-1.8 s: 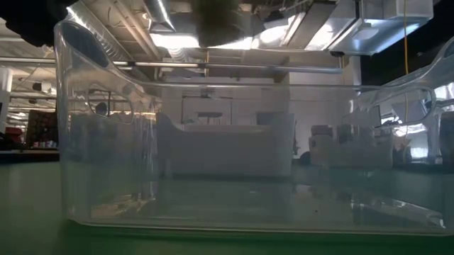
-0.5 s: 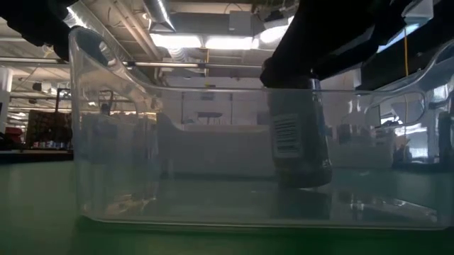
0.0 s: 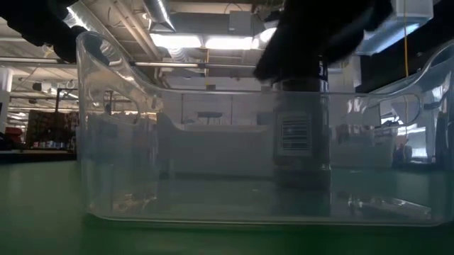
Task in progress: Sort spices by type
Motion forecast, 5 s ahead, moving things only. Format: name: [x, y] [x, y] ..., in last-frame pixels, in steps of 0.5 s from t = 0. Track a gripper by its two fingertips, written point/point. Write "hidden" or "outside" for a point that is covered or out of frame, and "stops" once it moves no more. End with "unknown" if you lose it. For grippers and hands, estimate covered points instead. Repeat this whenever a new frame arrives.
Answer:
robot's left gripper: [106, 64]/[88, 52] [107, 63]/[89, 51] [111, 55]/[93, 41] [113, 50]/[94, 36] stops
robot's right gripper: [262, 78]/[278, 89] [344, 0]/[342, 24] outside outside outside outside outside outside outside outside outside

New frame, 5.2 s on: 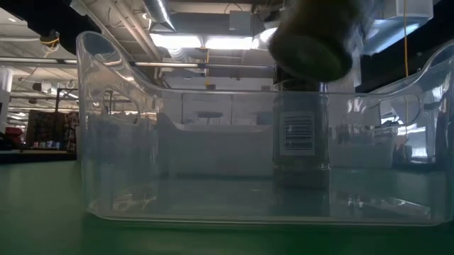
black-capped spice jar with green label: [328, 27] [360, 68] [362, 100] [337, 109] [331, 109] stops
robot's right gripper: outside outside/[374, 36] [392, 41]/[390, 74] [347, 23]/[358, 70] outside/[410, 11] [406, 43]/[419, 46] [416, 73]/[430, 71] [414, 103]/[438, 91] [438, 119]/outside [446, 149]/outside [426, 153]/[442, 146]

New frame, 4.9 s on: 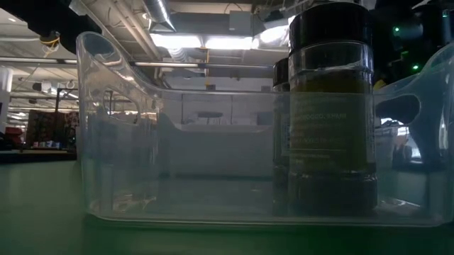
dark spice jar: hidden hidden hidden [216, 52] [174, 68] [185, 107] [190, 113] [192, 110] [193, 112] [193, 128] [193, 129]
robot's left gripper: [113, 49]/[95, 35] [114, 49]/[95, 36] [114, 49]/[95, 36] [117, 49]/[101, 38] [118, 49]/[103, 38] [124, 49]/[113, 45] [138, 55]/[134, 55] [140, 60]/[139, 59] [142, 62]/[142, 60] stops
robot's right gripper: [431, 153]/[448, 145] [355, 107]/[370, 108] [258, 40]/[271, 55] [205, 44]/[217, 61] [159, 63]/[172, 73] [174, 122]/[185, 123] [178, 142]/[188, 144] [189, 106]/[197, 112] [183, 124]/[192, 126] [183, 129]/[192, 131] [180, 126]/[194, 129]

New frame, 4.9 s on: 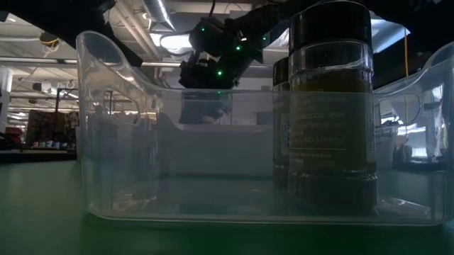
dark spice jar: [193, 129] hidden hidden hidden hidden hidden hidden [185, 109] [154, 93] [130, 104] [118, 126]
robot's left gripper: [142, 64]/[142, 63] [144, 67]/[146, 65] [177, 85]/[184, 77] [201, 98]/[211, 93] [198, 115]/[212, 112] [199, 120]/[213, 118] [198, 130]/[210, 130] [196, 114]/[204, 114] [155, 67]/[164, 70] [128, 76]/[140, 81] [129, 108]/[140, 111]
robot's right gripper: [181, 127]/[193, 130] [183, 77]/[196, 85] [226, 85]/[237, 88] [269, 111]/[283, 112] [275, 120]/[289, 120] [272, 117]/[286, 119] stops

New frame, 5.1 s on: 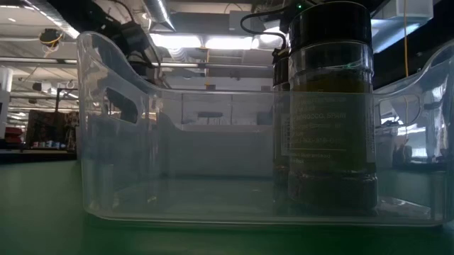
robot's left gripper: [129, 111]/[140, 113] [127, 123]/[139, 126] [126, 124]/[139, 126] [124, 123]/[137, 127] [122, 111]/[140, 117] [143, 77]/[155, 75] [145, 88]/[143, 81] [138, 107]/[129, 103] [135, 106]/[121, 101] [126, 103]/[102, 92] [115, 100]/[82, 84]
robot's right gripper: [271, 116]/[285, 118] [268, 114]/[283, 116] [268, 114]/[283, 116] [268, 114]/[282, 116] [268, 114]/[282, 116] [265, 112]/[280, 116] [277, 99]/[287, 110] [347, 15]/[360, 51] outside outside outside

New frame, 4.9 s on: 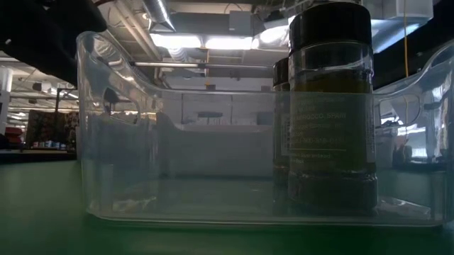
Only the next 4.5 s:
brownish spice jar: hidden hidden hidden [288, 18] [225, 49] [239, 103] [236, 129] [230, 134] [230, 137] [229, 140]
robot's left gripper: [117, 101]/[86, 86] [109, 99]/[70, 80] [108, 99]/[71, 77] [107, 100]/[71, 77] [126, 97]/[103, 92] [132, 100]/[119, 96] [136, 99]/[130, 92] [137, 98]/[132, 90] [154, 89]/[158, 81] [194, 95]/[207, 87]
robot's right gripper: outside outside outside outside/[324, 6] [229, 46]/[239, 52] [239, 109]/[249, 114] [238, 130]/[248, 133] [231, 125]/[244, 129] [258, 87]/[268, 87] [309, 94]/[319, 89]

